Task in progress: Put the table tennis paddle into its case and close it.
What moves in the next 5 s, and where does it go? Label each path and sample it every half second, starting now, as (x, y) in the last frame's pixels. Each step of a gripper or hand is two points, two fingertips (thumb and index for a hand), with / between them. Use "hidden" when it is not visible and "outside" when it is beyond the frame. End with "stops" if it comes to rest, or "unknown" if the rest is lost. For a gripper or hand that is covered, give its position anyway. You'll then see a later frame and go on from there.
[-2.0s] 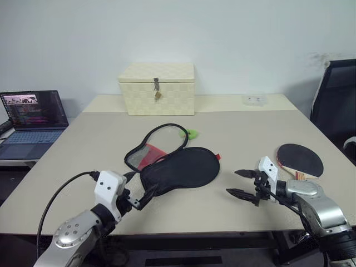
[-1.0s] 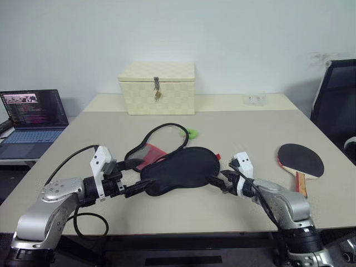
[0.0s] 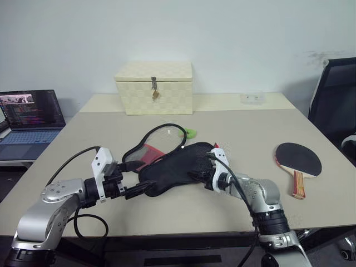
black and red paddle case: (169, 160) (196, 162) (192, 155) (197, 156) (196, 159) (197, 159) (196, 158) (202, 158) (213, 161) stops
left gripper: (146, 162)/(156, 182) (149, 165)/(161, 185) (150, 165)/(162, 185) (159, 163)/(170, 184) (164, 160)/(173, 182) (162, 162)/(171, 184) (161, 163)/(170, 185) (161, 164)/(170, 185) (163, 164)/(171, 185) (168, 162)/(176, 184) (173, 159)/(181, 183)
right gripper: (194, 170)/(187, 174) (229, 164)/(228, 166) (222, 148)/(221, 150) (235, 139)/(233, 140) (258, 154)/(246, 160) (234, 172)/(217, 174) (211, 175)/(203, 178) (228, 173)/(227, 174) (248, 174)/(246, 177) (268, 167)/(262, 174) (288, 159)/(278, 171)

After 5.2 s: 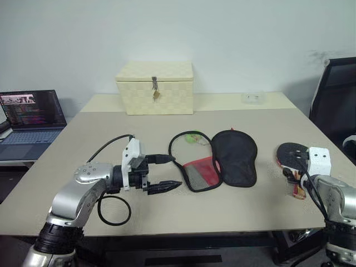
black and red paddle case: (214, 160) (214, 160) (214, 160) (214, 160) (214, 160) (214, 160) (214, 160) (214, 160) (214, 160) (226, 155) (235, 154)
table tennis paddle: (299, 164) (284, 152) (264, 136) (246, 127) (236, 145) (236, 149) (236, 154) stops
left gripper: (175, 159)/(182, 182) (176, 156)/(183, 181) (175, 158)/(182, 182) (173, 159)/(181, 183) (172, 160)/(180, 184) (172, 159)/(180, 182) (172, 158)/(181, 181) (162, 159)/(170, 169) (174, 162)/(177, 165) (208, 142)/(210, 144) (222, 129)/(224, 131)
right gripper: (296, 156)/(284, 170) (278, 152)/(271, 164) (262, 145)/(258, 152) (248, 142)/(246, 146) (240, 157)/(238, 161) (239, 155)/(234, 160) (237, 152)/(230, 160) (236, 155)/(221, 166) (235, 159)/(219, 171) (256, 155)/(239, 164) (274, 152)/(255, 157)

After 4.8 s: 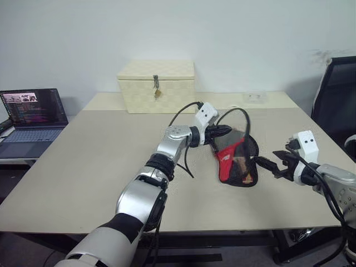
black and red paddle case: (235, 151) (235, 156) (236, 156) (234, 156) (229, 155) (213, 160) (202, 173) (198, 186) (200, 191) (204, 191) (207, 191)
table tennis paddle: (236, 154) (236, 154) (236, 154) (235, 153) (230, 153) (214, 157) (202, 169) (198, 180) (200, 185) (204, 185) (207, 185)
green zipper pull ring: hidden hidden (195, 135) (193, 136) (190, 137) (186, 137) (183, 142) (178, 151) (179, 154) (183, 153) (187, 152)
left gripper: (230, 127)/(232, 130) (208, 133)/(209, 135) (184, 144)/(185, 146) (183, 143)/(184, 145) (181, 146)/(182, 147) (181, 163)/(182, 165) (177, 174)/(178, 176) (171, 180)/(172, 182) (166, 175)/(169, 178) (161, 158)/(170, 164) (161, 143)/(176, 151)
right gripper: (273, 152)/(253, 159) (273, 154)/(254, 157) (262, 159)/(245, 162) (253, 160)/(241, 161) (240, 162)/(236, 164) (219, 168)/(216, 170) (207, 181)/(205, 182) (205, 194)/(202, 196) (205, 195)/(201, 198) (204, 183)/(194, 190) (202, 175)/(189, 184)

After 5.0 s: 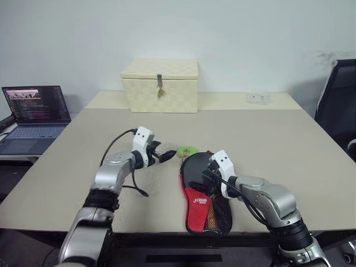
green zipper pull ring: (187, 152) (185, 151) (185, 151) (185, 150) (190, 145) hidden hidden hidden hidden hidden (248, 151)
white handheld controller: hidden hidden hidden hidden hidden hidden hidden (14, 108) (11, 119) (8, 129) (6, 137)
left gripper: (161, 143)/(176, 151) (173, 149)/(187, 155) (182, 154)/(186, 156) (183, 152)/(185, 153) (189, 147)/(190, 148) (197, 146)/(198, 147) (205, 145)/(207, 146) (213, 144)/(214, 146) (225, 147)/(226, 148) (236, 149)/(238, 151) (244, 150)/(245, 155)
right gripper: (202, 175)/(189, 184) (206, 175)/(191, 183) (206, 174)/(192, 183) (205, 173)/(191, 182) (209, 176)/(194, 184) (211, 180)/(196, 189) (213, 185)/(198, 193) (214, 188)/(199, 197) (214, 189)/(199, 198) stops
human hand: outside outside outside outside outside outside outside (20, 96)/(6, 114) (13, 108)/(12, 121) (6, 121)/(18, 128) (2, 130)/(20, 134)

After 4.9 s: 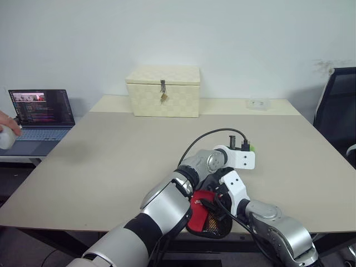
green zipper pull ring: (248, 151) hidden (228, 157) (232, 157) (233, 156) (231, 156) (234, 159) (239, 165) (245, 171) (256, 198) (251, 245)
left gripper: (245, 151)/(246, 153) (239, 145)/(241, 163) (207, 131)/(220, 136) (194, 142)/(203, 154) (197, 154)/(206, 168) (199, 160)/(209, 174) (200, 165)/(209, 180) (201, 170)/(207, 186) (202, 176)/(205, 192) (205, 176)/(207, 193) (207, 177)/(209, 194)
right gripper: (214, 190)/(200, 200) (210, 190)/(196, 199) (210, 187)/(195, 198) (226, 176)/(212, 190) (236, 160)/(226, 173) (233, 156)/(229, 163) (233, 160)/(231, 163) (240, 167)/(238, 169) (247, 173)/(245, 176) (260, 201)/(258, 204) (257, 246)/(255, 250)

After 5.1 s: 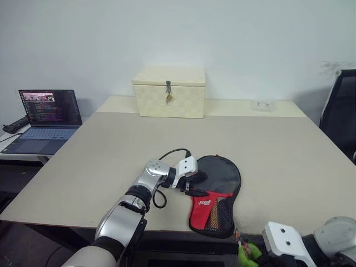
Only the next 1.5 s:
green zipper pull ring: (249, 255) (241, 263) (231, 245) (227, 243)
left gripper: (207, 177)/(210, 194) (208, 177)/(210, 194) (208, 177)/(211, 194) (184, 158)/(191, 174)
right gripper: (255, 256)/(253, 260) (248, 264)/(245, 266) (238, 213)/(238, 236) (236, 159)/(231, 170)

